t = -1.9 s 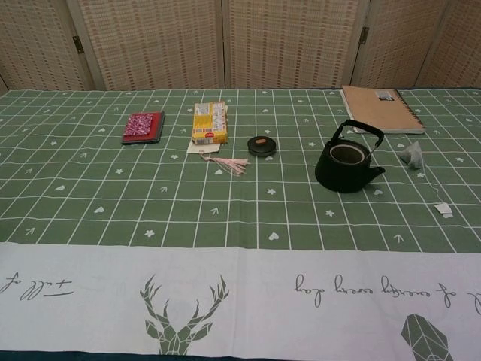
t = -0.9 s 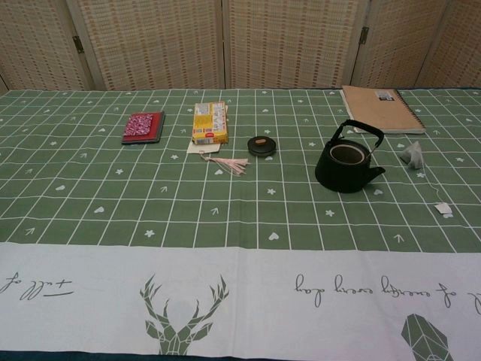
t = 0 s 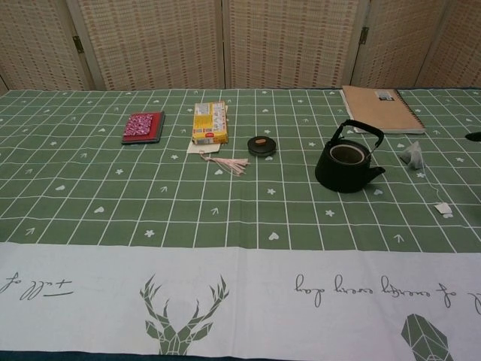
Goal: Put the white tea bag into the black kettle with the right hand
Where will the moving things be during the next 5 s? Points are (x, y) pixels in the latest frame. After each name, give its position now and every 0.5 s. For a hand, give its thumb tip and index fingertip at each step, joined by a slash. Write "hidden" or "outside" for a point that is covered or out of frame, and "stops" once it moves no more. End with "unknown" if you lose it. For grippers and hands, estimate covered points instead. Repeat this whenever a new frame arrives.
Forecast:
white tea bag: (412, 156) (412, 156) (412, 156) (412, 156) (412, 156) (412, 156) (412, 156) (412, 156) (412, 156) (412, 156) (416, 195)
right robot hand: (479, 206)/(479, 196) (462, 204)/(455, 194) (468, 211)/(445, 193) (457, 215)/(436, 197) (450, 217)/(434, 201) (450, 216)/(438, 203) (452, 216)/(443, 206) (453, 215)/(450, 207) (454, 214)/(454, 207) (454, 190)/(454, 183) (453, 127)/(454, 119)

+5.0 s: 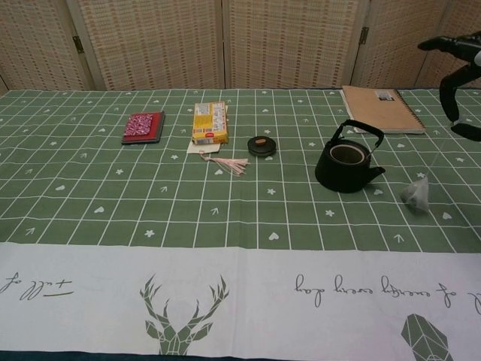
white tea bag: (416, 195) (397, 162) (380, 137) (370, 146) (362, 154) (354, 145) (348, 150) (345, 153) (344, 161) stops
right robot hand: (453, 127)/(454, 119) (435, 79)/(437, 69) (414, 55)/(416, 45) (392, 68)/(393, 59) (380, 76)/(380, 67) (373, 80)/(373, 71) (365, 78)/(364, 70) (355, 89)/(354, 82) (352, 120)/(351, 111) (362, 156)/(355, 143) (369, 178)/(341, 147)

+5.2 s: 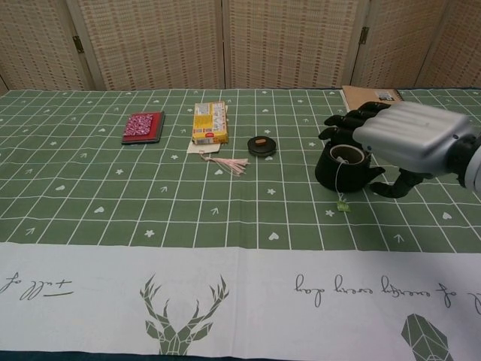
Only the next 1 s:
right robot hand: (372, 187)/(336, 149) (479, 152)/(457, 113) outside

